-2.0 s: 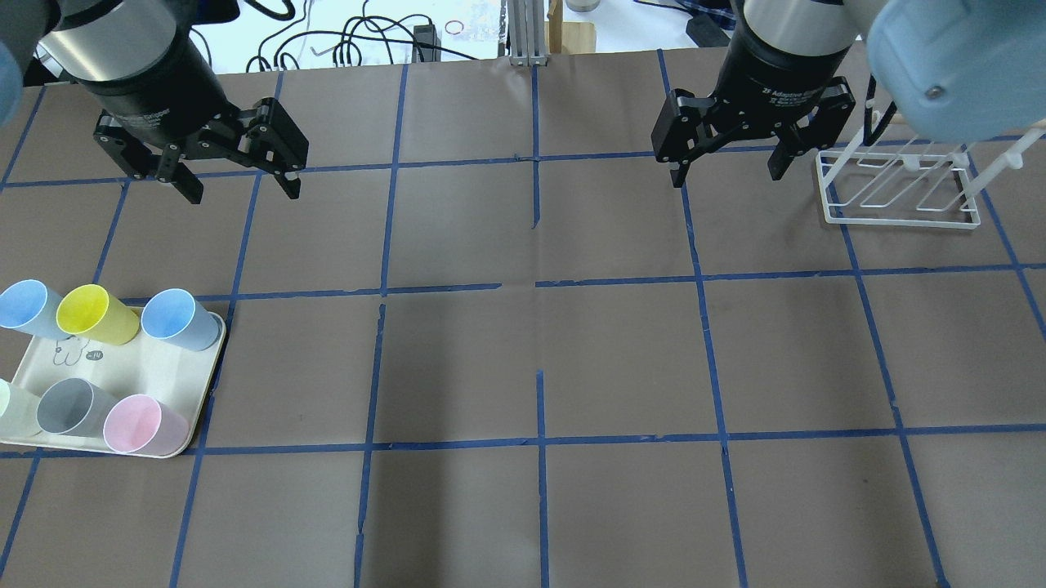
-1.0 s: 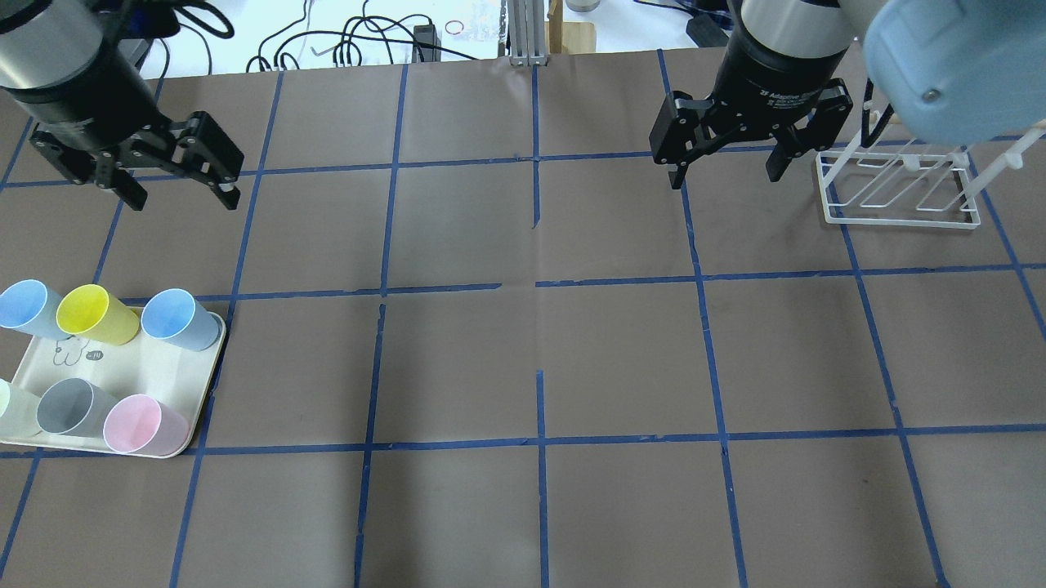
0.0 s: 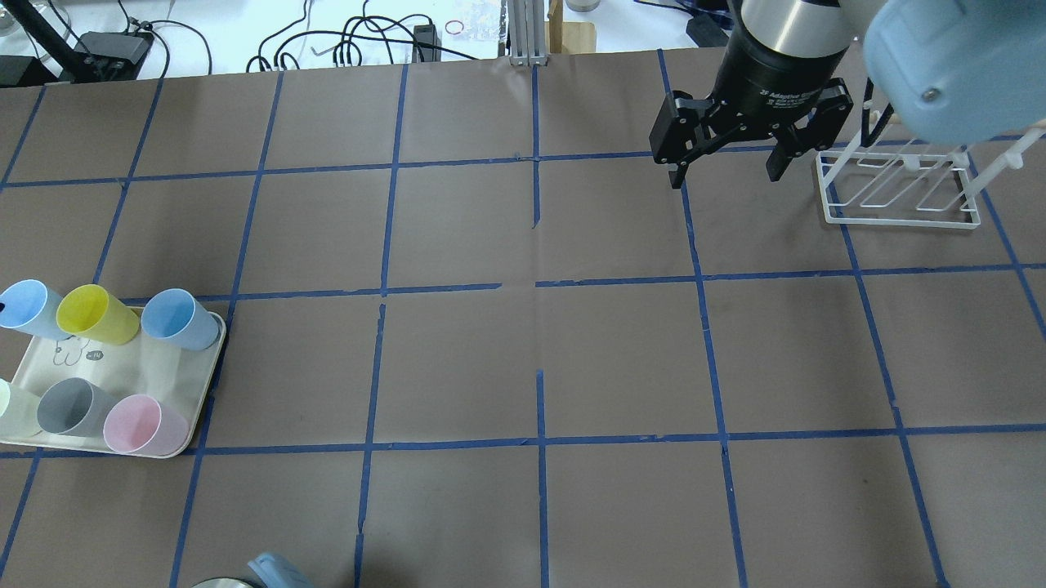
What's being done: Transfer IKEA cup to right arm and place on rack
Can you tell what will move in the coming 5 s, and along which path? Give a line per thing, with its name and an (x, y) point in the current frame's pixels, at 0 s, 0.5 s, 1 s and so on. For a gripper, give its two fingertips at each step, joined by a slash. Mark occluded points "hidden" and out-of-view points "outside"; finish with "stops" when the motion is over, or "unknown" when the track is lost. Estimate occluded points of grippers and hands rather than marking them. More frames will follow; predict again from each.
white plastic cup: (7, 410) (7, 410) (7, 410) (7, 410) (7, 410) (7, 410) (2, 404) (1, 371) (3, 319) (42, 274) (265, 234)
robot's left gripper: outside outside outside outside outside outside outside outside outside (68, 244)/(68, 244) (274, 227)/(274, 227)
robot's right gripper: (676, 181)/(766, 176) (676, 181)/(766, 176) (677, 181)/(767, 176) (676, 182)/(767, 176) (677, 183)/(767, 177) (676, 183)/(766, 178) (675, 184)/(765, 179) (675, 184)/(765, 178) (677, 183)/(767, 178) (704, 171)/(794, 168) (771, 148)/(862, 158)

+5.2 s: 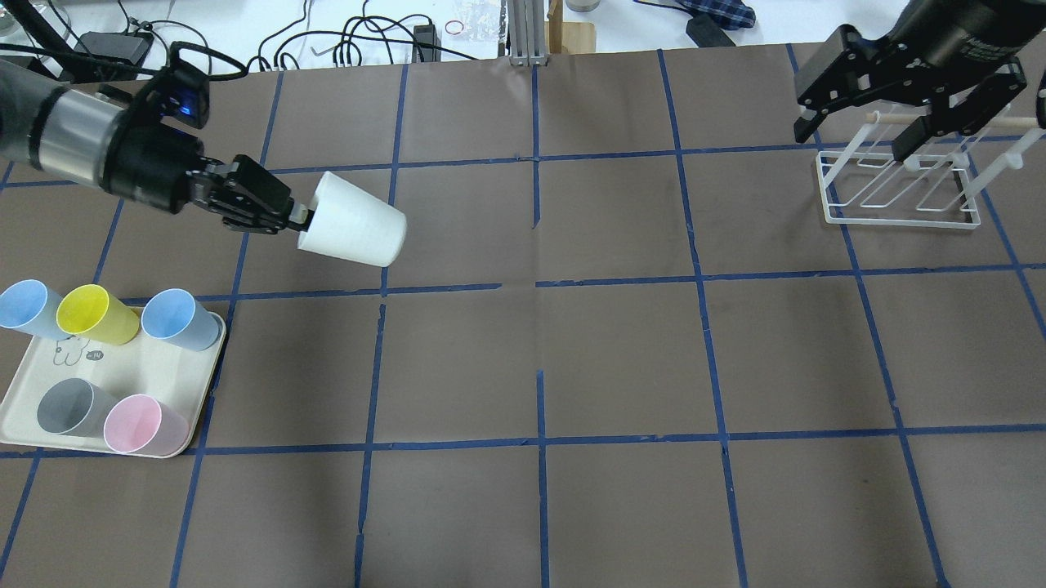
white plastic cup: (351, 220) (475, 200) (599, 180) (669, 168) (685, 163) (700, 158) (712, 157) (719, 160) (726, 164) stops
robot's left gripper: (324, 227)/(325, 226) (489, 201)/(489, 200) (621, 191)/(622, 189) (649, 196)/(649, 195) (665, 191)/(665, 189) (669, 186)/(669, 184) (695, 184)/(695, 183) (705, 191)/(705, 190) stops
robot's right gripper: (797, 137)/(888, 154) (874, 112)/(947, 161) (950, 105)/(991, 188) (961, 159)/(988, 258) (940, 179)/(966, 279) (907, 142)/(926, 243) (845, 122)/(866, 225) (802, 116)/(825, 221) (768, 99)/(787, 206) (748, 98)/(768, 205) (745, 106)/(764, 206)

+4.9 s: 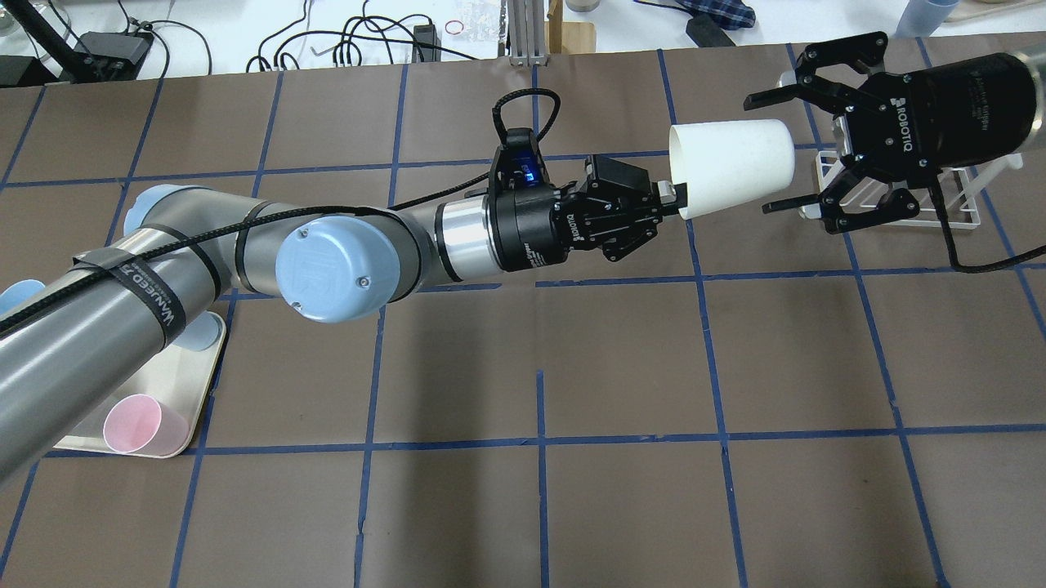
white plastic cup: (731, 165) (731, 164) (737, 161) (778, 180) (824, 199) (943, 175) (933, 164) (919, 153) (906, 160) (894, 185) (894, 185)
robot's left gripper: (708, 194)/(708, 192) (708, 193)/(708, 192) (697, 207)/(697, 168) (583, 208)/(581, 146) (459, 249)/(473, 205) (362, 279)/(397, 253) (282, 232)/(345, 218) (233, 181)/(317, 181) (209, 173)/(296, 172) (206, 169)/(294, 169) (212, 158)/(298, 158)
robot's right gripper: (746, 104)/(765, 206) (741, 120)/(756, 196) (747, 117)/(762, 191) (778, 133)/(804, 201) (851, 173)/(896, 215) (929, 156)/(984, 175) (936, 136)/(991, 145) (909, 133)/(960, 140) (886, 138)/(934, 144) (877, 135)/(944, 142) (883, 113)/(962, 120)

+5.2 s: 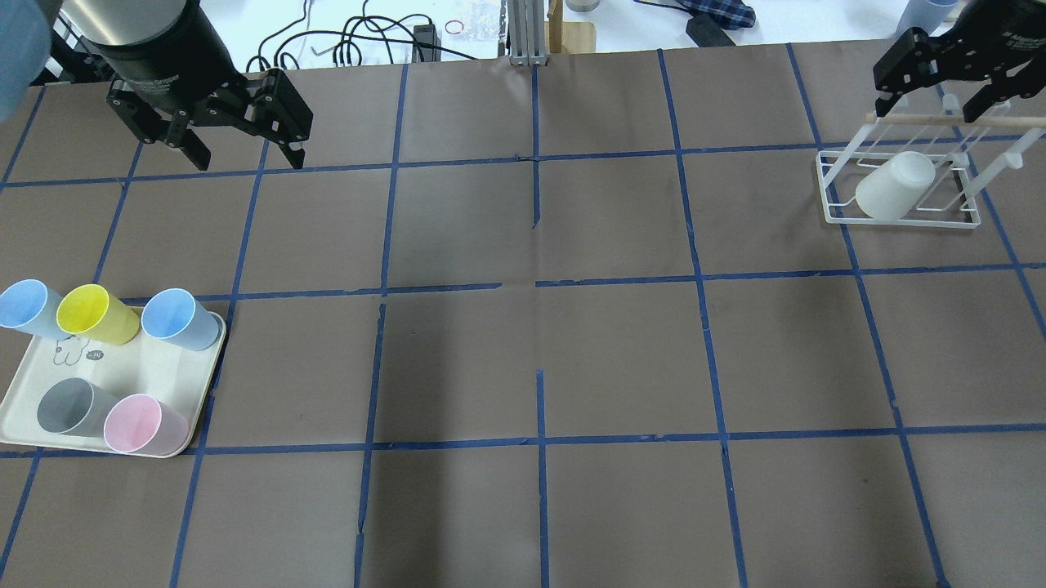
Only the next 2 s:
robot's left gripper: (213, 163)/(300, 163) (239, 189)/(320, 189) (243, 178)/(325, 178) (253, 156)/(332, 157) (227, 178)/(312, 180)
robot's right gripper: (867, 111)/(950, 116) (763, 143)/(853, 137) (708, 167)/(799, 157) (701, 161)/(790, 151) (700, 161)/(789, 152)

